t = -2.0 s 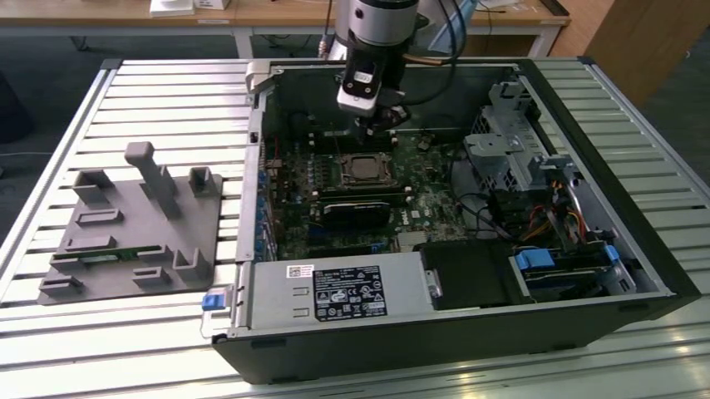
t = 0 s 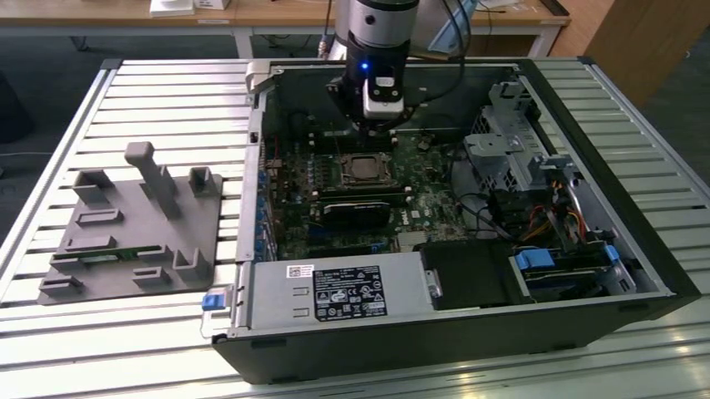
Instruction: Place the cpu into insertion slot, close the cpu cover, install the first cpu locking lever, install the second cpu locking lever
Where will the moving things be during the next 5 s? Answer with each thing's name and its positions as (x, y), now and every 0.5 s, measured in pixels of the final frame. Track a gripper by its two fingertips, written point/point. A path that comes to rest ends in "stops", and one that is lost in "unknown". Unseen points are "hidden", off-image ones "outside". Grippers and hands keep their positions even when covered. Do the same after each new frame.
gripper: (364, 150)/(363, 150) (366, 149)/(366, 149) (366, 149)/(366, 149) (367, 149)/(367, 149) (369, 149)/(369, 149) (369, 149)/(368, 149) (368, 149)/(367, 149) (365, 150)/(364, 150) (361, 149)/(360, 149) (353, 149)/(353, 149) (345, 150)/(345, 150)

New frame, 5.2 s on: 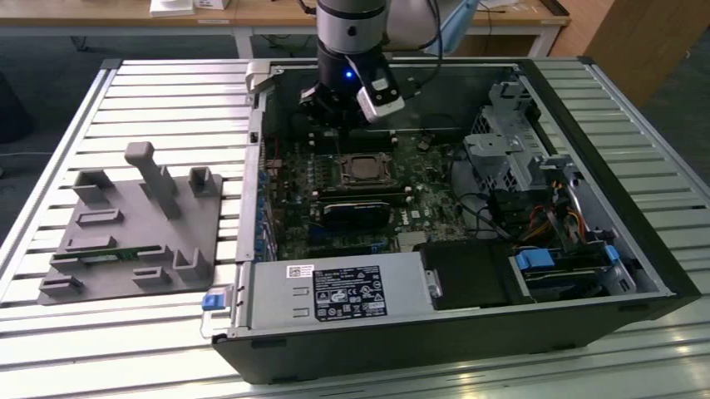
gripper: (343, 150)/(342, 150) (338, 150)/(338, 150) (334, 150)/(333, 150) (331, 150)/(330, 150) (328, 147)/(328, 147) (326, 144)/(326, 144) (325, 142)/(325, 142) (326, 141)/(326, 141) (334, 141)/(333, 141) (347, 140)/(347, 140) (352, 139)/(352, 139)

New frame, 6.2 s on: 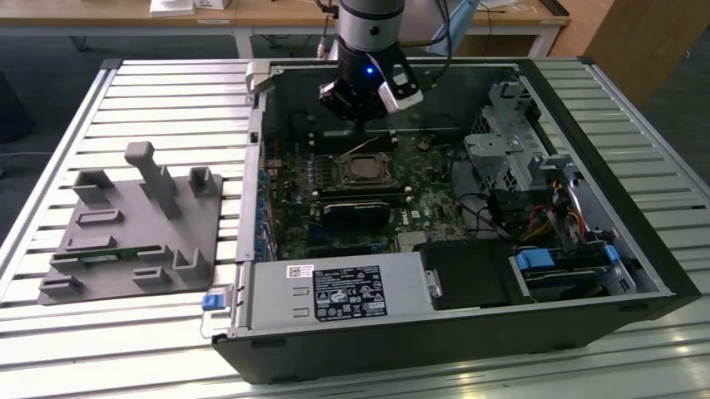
gripper: (358, 141)/(358, 141) (361, 143)/(360, 143) (362, 145)/(361, 145) (363, 146)/(362, 146) (364, 146)/(363, 146) (366, 147)/(366, 147) (368, 148)/(367, 148) (369, 150)/(369, 150) (370, 153)/(369, 153) stops

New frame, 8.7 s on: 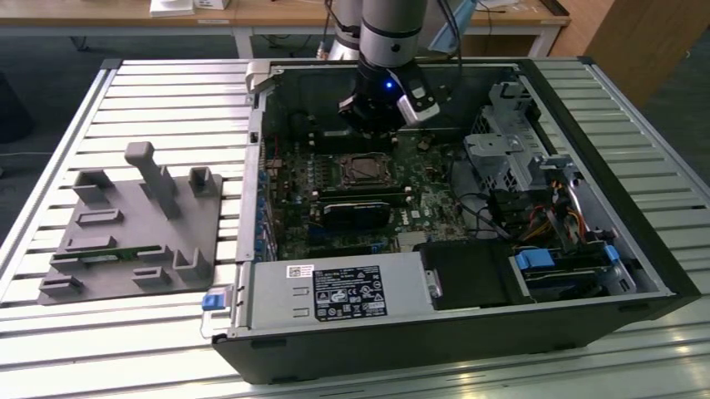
gripper: (372, 152)/(372, 152) (372, 153)/(372, 153) (373, 155)/(372, 155) (373, 157)/(373, 157) (373, 159)/(373, 159) (374, 155)/(374, 155) (375, 150)/(375, 150) (376, 157)/(376, 157) (376, 157)/(376, 157) (377, 162)/(377, 162) (377, 168)/(377, 168)

